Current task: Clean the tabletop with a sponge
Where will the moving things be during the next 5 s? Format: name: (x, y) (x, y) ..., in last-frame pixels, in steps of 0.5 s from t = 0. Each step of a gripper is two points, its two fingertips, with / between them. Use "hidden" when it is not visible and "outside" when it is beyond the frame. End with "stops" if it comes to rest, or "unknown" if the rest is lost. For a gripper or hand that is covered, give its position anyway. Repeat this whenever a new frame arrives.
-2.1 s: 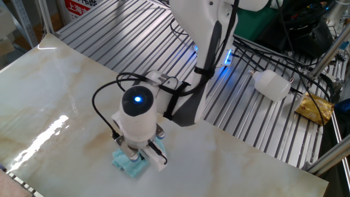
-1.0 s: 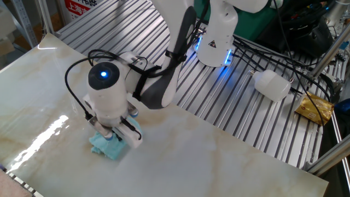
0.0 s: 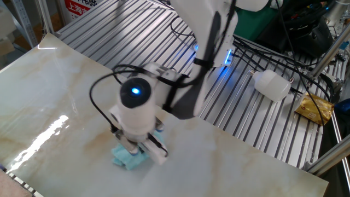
light blue cloth: (137, 149) (148, 155) (152, 156) (151, 158) (143, 168) (136, 172) (129, 172) (120, 169) (113, 166) (121, 172) (136, 182)
gripper: (139, 148)/(141, 150) (153, 154)/(155, 156) (154, 154)/(156, 156) (154, 154)/(156, 156) (146, 166)/(147, 168) (138, 170)/(139, 171) (131, 169)/(133, 170) (122, 166)/(124, 167) (115, 162)/(117, 163) (122, 170)/(124, 171) (137, 180)/(139, 181)

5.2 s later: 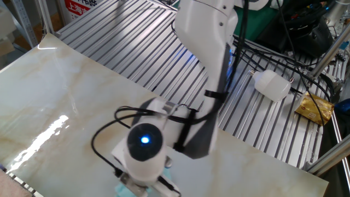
light blue cloth: (142, 187) (140, 178) (138, 169) (132, 160) (126, 152) (122, 147) (122, 147) (123, 145) (124, 135) (127, 127) (137, 130)
gripper: (144, 183)/(146, 184) (151, 177)/(153, 179) (139, 165)/(141, 167) (128, 155)/(130, 157) (124, 147)/(126, 149) (126, 144)/(128, 145) (126, 145)/(128, 146) (127, 144)/(129, 145) (128, 133)/(129, 134) (129, 124)/(131, 125) (141, 129)/(143, 130)

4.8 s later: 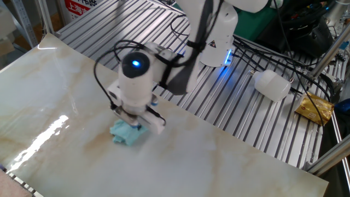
light blue cloth: (132, 127) (145, 135) (149, 140) (155, 147) (160, 154) (142, 156) (127, 153) (120, 150) (115, 145) (109, 140) (103, 136)
gripper: (136, 126)/(138, 127) (150, 134)/(151, 135) (162, 139)/(164, 140) (175, 146)/(177, 148) (169, 151)/(170, 152) (151, 154)/(153, 155) (136, 151)/(138, 153) (120, 137)/(122, 138) (113, 131)/(115, 132) (105, 127)/(107, 128) (105, 127)/(107, 128)

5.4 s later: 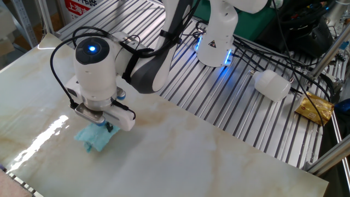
light blue cloth: (99, 132) (107, 134) stops
gripper: (105, 127)/(107, 128) (105, 127)/(107, 128) (95, 122)/(115, 132) (102, 120)/(124, 132) (114, 120)/(138, 132) (115, 121)/(139, 131) (121, 120)/(145, 131) stops

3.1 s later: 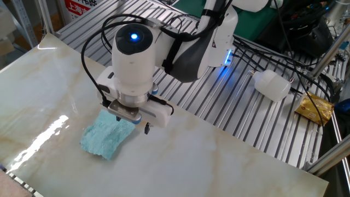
gripper: (120, 120)/(145, 131) (121, 120)/(146, 131) (122, 120)/(146, 131) (122, 121)/(147, 131) (122, 120)/(147, 131) (122, 120)/(147, 131) (122, 120)/(147, 131) (135, 120)/(135, 120) (138, 108)/(138, 108) (145, 107)/(145, 107) (145, 103)/(145, 103)

